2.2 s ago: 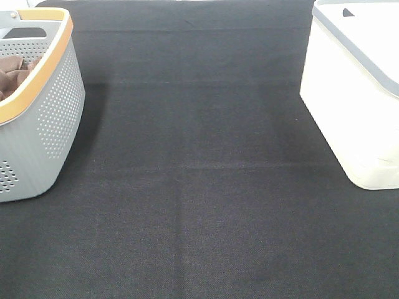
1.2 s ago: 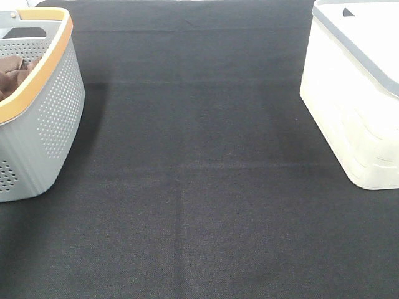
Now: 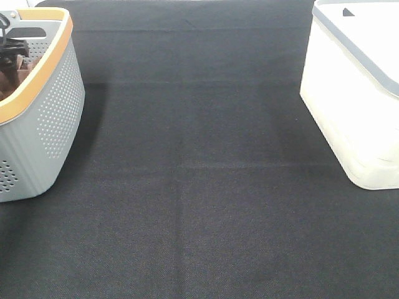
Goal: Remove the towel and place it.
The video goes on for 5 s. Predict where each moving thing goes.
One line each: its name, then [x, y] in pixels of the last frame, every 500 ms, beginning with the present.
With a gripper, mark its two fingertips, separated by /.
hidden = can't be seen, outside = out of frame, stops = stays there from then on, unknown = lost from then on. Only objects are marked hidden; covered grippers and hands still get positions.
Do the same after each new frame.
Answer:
brown towel: [9, 82] [9, 82] [9, 82] [8, 79] [6, 70] [18, 45] [36, 22] [129, 30] [199, 62] [181, 57] [196, 69]
left gripper: [0, 88]/[16, 86] [1, 90]/[12, 88] [1, 92]/[9, 90] [0, 92]/[4, 90] outside outside outside outside outside outside outside
right gripper: outside outside outside outside outside outside outside outside [342, 73]/[373, 39] [169, 62]/[203, 31] [134, 75]/[111, 29]

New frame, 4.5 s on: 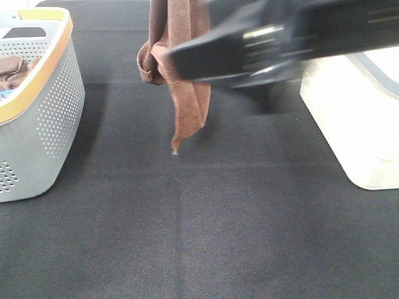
brown towel: [180, 56] [195, 68] [188, 65] [190, 51] [188, 52] [187, 54] [185, 56] [183, 56] [181, 56] [190, 46] [184, 43]
right gripper: [171, 61]/[209, 31] [136, 74]/[117, 29] [128, 78]/[105, 47] [154, 43]/[149, 23] [160, 36]/[157, 20] [164, 31]/[163, 19] [171, 27]/[171, 17] [184, 25]/[184, 16] [198, 22]/[198, 16] [206, 17]/[206, 11] [209, 19]/[209, 12]

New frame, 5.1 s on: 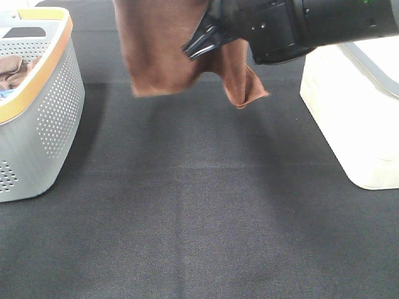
brown towel: [181, 44] [155, 47] [148, 46] [135, 47] [137, 47] [143, 49] [147, 53] [135, 51] [143, 52] [157, 48] [161, 45]
right gripper: [209, 20]/[209, 14] [190, 22]/[190, 14] [181, 12]/[182, 5] outside outside [95, 70]/[97, 24] [103, 79]/[94, 40] [97, 71]/[92, 32] [95, 72]/[86, 36] [121, 63]/[111, 40] [151, 45]/[146, 34]

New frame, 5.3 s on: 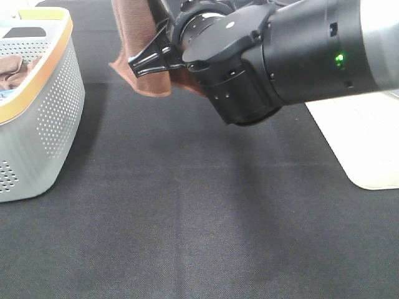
brown towel: [159, 45] [155, 53] [174, 53] [201, 38] [196, 47] [193, 61] [178, 84] [189, 99] [205, 102] [205, 121] [201, 152]
left gripper: outside outside outside outside [131, 5]/[135, 4] [121, 39]/[124, 37] [112, 49]/[117, 49] [115, 76]/[120, 75] [117, 91]/[122, 90] [113, 118]/[119, 117] [101, 150]/[119, 154]
right gripper: [161, 37]/[159, 28] [179, 28]/[179, 21] [215, 5]/[217, 1] outside [251, 26]/[253, 23] [244, 48]/[248, 45] [219, 74]/[223, 74] [251, 99]/[255, 98] [279, 93]/[284, 92] [283, 126]/[289, 125] [278, 171]/[296, 167]

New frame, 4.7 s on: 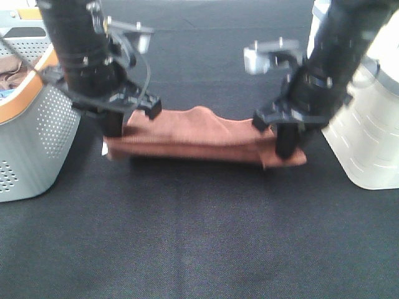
brown towel: [203, 137] [199, 166] [196, 194] stops
left gripper: [110, 140]/[117, 140] [92, 159]/[121, 166] [74, 177]/[125, 192] outside outside outside outside outside outside outside outside
right gripper: [282, 157]/[288, 157] [274, 183]/[302, 176] [266, 208]/[317, 196] outside outside outside outside outside outside outside outside

